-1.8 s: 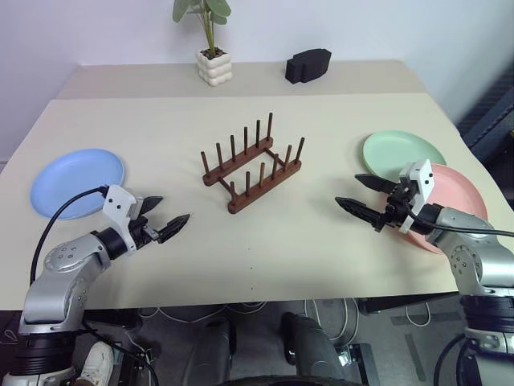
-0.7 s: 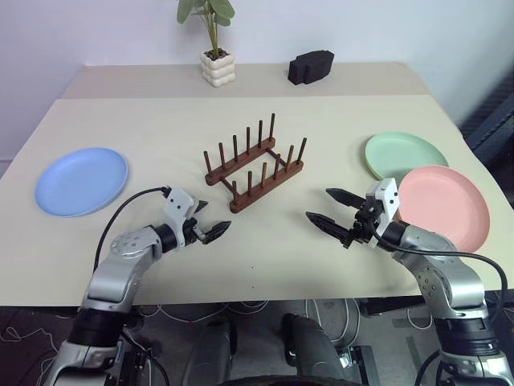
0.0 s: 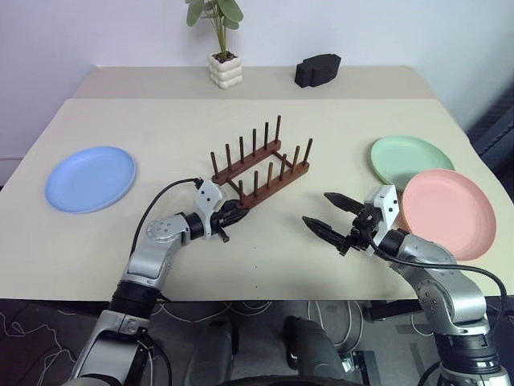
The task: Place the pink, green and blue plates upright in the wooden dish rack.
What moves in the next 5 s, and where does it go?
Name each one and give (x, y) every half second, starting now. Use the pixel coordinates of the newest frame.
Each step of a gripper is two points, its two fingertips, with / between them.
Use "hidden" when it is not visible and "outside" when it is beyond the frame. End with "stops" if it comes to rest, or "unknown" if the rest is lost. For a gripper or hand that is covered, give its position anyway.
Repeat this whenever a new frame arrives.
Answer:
wooden dish rack: (262, 168) (272, 173) (282, 178) (288, 182) (291, 186) (295, 189) (293, 189) (294, 188) (292, 175) (291, 169) (292, 169)
left gripper: (241, 202)/(250, 210) (245, 203)/(253, 213) (249, 204)/(256, 216) (250, 204)/(256, 220) (250, 202)/(255, 225) (249, 200)/(254, 231) (234, 231)/(236, 238) (256, 231)/(257, 233) (253, 209)/(255, 211) (251, 209)/(253, 211) (260, 227)/(262, 229)
right gripper: (302, 216)/(324, 193) (307, 228)/(328, 204) (312, 240)/(333, 216) (313, 244)/(334, 220) (312, 245)/(333, 221) (311, 245)/(333, 221) (329, 232)/(333, 227) (332, 220)/(334, 218) (329, 206)/(332, 203) (330, 200)/(339, 191) (345, 201)/(369, 179)

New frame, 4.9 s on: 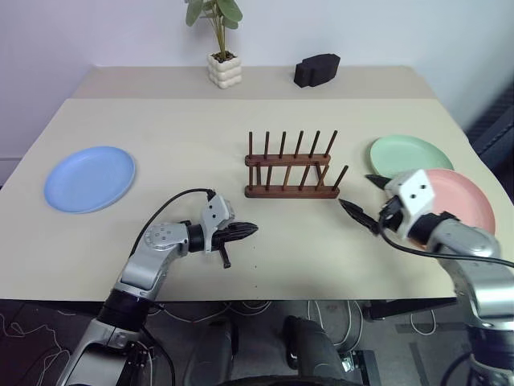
pink plate: (449, 214) (447, 212) (446, 211) (430, 140) (381, 80) (336, 98) (341, 102) (344, 114) (341, 136) (339, 140) (334, 140)
green plate: (413, 166) (419, 161) (424, 157) (414, 163) (411, 165) (410, 165) (410, 164) (410, 164) (411, 164) (408, 163) (406, 161)
left gripper: (257, 226)/(259, 228) (273, 229)/(274, 232) (288, 232)/(290, 235) (297, 227)/(298, 230) (295, 217)/(297, 220) (284, 209)/(285, 212) (280, 208)/(281, 210) (279, 208)/(280, 211) (279, 209)/(280, 212) (281, 210)/(282, 213) (283, 211)/(285, 214)
right gripper: (338, 199)/(365, 175) (371, 210)/(388, 194) (403, 222)/(411, 213) (392, 169)/(401, 163) (359, 112)/(369, 108) (340, 106)/(346, 104) (349, 97)/(353, 96) (355, 96)/(359, 93) (379, 94)/(381, 86) (399, 131)/(411, 115) (384, 187)/(405, 173)

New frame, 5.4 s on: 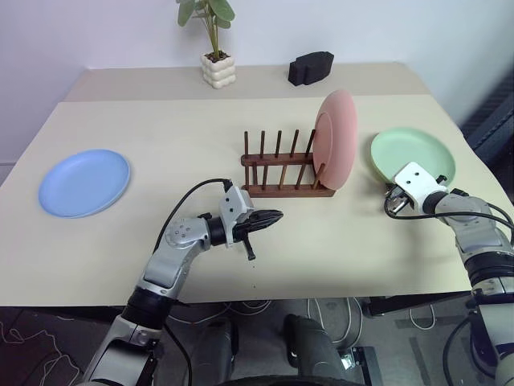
green plate: (413, 160) (474, 105) (393, 58) (298, 63) (299, 96) (298, 119) (295, 135) stops
left gripper: (282, 212)/(284, 215) (284, 212)/(285, 215) (283, 214)/(284, 216) (281, 214)/(282, 217) (279, 213)/(281, 216) (279, 213)/(281, 216) (279, 213)/(281, 216) (279, 213)/(281, 216) (179, 179)/(198, 175) (79, 145)/(114, 135) (22, 184)/(46, 178)
right gripper: (394, 184)/(398, 177) (434, 138)/(441, 131) (365, 82)/(374, 80) (291, 66)/(298, 66) (296, 88)/(301, 87) (297, 101)/(301, 100) (295, 100)/(298, 96) (297, 88)/(300, 84) (269, 123)/(280, 97) (240, 159)/(261, 109) (240, 166)/(258, 117)

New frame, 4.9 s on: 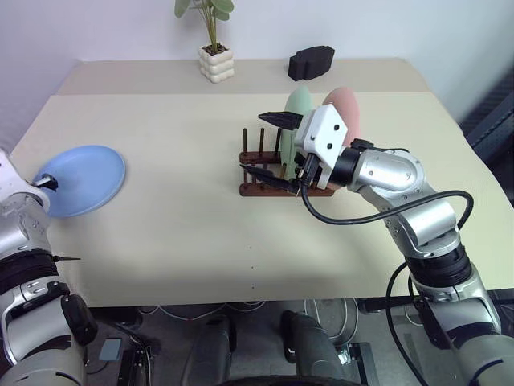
blue plate: (79, 181) (84, 179) (132, 124) (197, 81) (232, 68) (230, 70) (220, 58) (216, 44) (233, 78) (249, 103) (251, 119)
left gripper: (18, 182)/(46, 175) (38, 193)/(48, 191) (82, 131)/(88, 130) (141, 68)/(147, 66) (171, 41)/(178, 38) (158, 31)/(180, 29) (78, 20)/(118, 5) (100, 97)/(139, 95) (161, 155)/(190, 167) (178, 167)/(203, 184) (187, 178)/(210, 199)
right gripper: (239, 165)/(258, 116) (241, 168)/(258, 120) (244, 168)/(261, 120) (236, 160)/(248, 111) (232, 155)/(238, 112) (233, 144)/(232, 129) (223, 130)/(221, 120) (205, 96)/(219, 88) (222, 93)/(235, 91) (241, 101)/(249, 101) (242, 108)/(250, 109)

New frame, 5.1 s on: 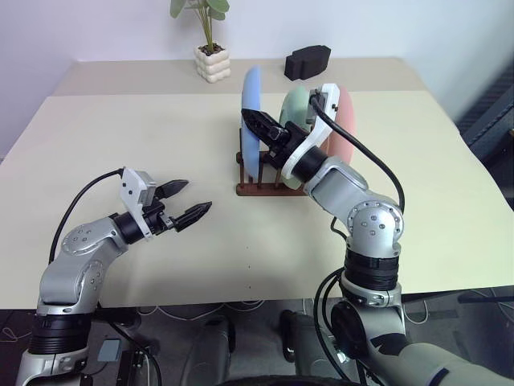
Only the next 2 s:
blue plate: (251, 122) (252, 136) stops
right gripper: (241, 109)/(249, 110) (238, 102)/(266, 91) (239, 94)/(277, 65) (346, 121)/(388, 83) (370, 191)/(402, 166)

